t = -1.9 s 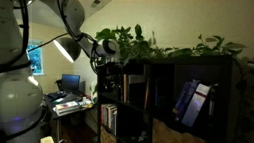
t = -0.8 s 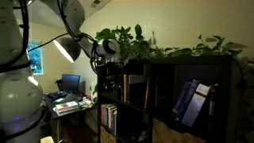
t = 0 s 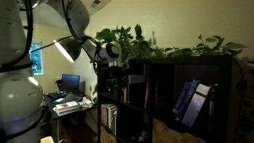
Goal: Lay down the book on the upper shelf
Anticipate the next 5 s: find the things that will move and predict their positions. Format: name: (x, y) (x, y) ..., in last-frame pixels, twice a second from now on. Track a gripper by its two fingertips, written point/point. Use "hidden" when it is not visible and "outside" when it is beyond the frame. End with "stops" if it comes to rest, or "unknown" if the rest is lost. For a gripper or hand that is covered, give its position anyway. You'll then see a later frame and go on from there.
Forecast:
gripper: (123, 94)/(112, 94) (131, 95)/(121, 95) (134, 95)/(125, 94) (142, 97)/(134, 94) (144, 96)/(137, 94) (144, 96)/(137, 94) (145, 94)/(138, 91) (148, 92)/(142, 89) (149, 93)/(143, 89) (149, 95)/(145, 92) (148, 96)/(146, 95)

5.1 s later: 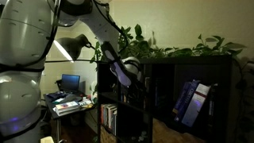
red and gray paperback book: (148, 93) (147, 93) (146, 92) (145, 91) (144, 90) (143, 90) (143, 90) (142, 90) (140, 90) (140, 92) (140, 93)
gripper: (148, 96)/(146, 95) (145, 95)/(145, 95) (142, 94)/(142, 94) (140, 92)/(140, 92) (139, 89)/(139, 89) (139, 89)/(139, 89) (140, 91)/(140, 90) (137, 90)/(137, 90) (131, 87)/(131, 87) (132, 90)/(131, 90) (134, 91)/(133, 91)

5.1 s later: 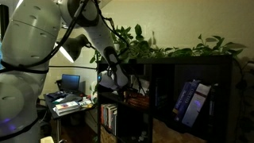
red and gray paperback book: (140, 94) (141, 97) (141, 101) (141, 104) stops
gripper: (134, 91)/(134, 91) (139, 93)/(137, 92) (140, 93)/(135, 91) (139, 90)/(132, 87) (138, 97)/(131, 93) (132, 108)/(124, 103) (132, 101)/(127, 99) (136, 97)/(134, 96) (135, 99)/(134, 99) (133, 103)/(133, 103) (133, 106)/(133, 106)

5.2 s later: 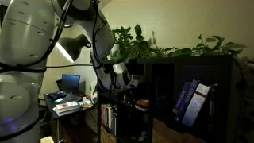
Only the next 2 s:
gripper: (134, 107)/(134, 107) (137, 106)/(137, 106) (138, 106)/(138, 106) (134, 104)/(131, 101) (130, 102)/(125, 97)

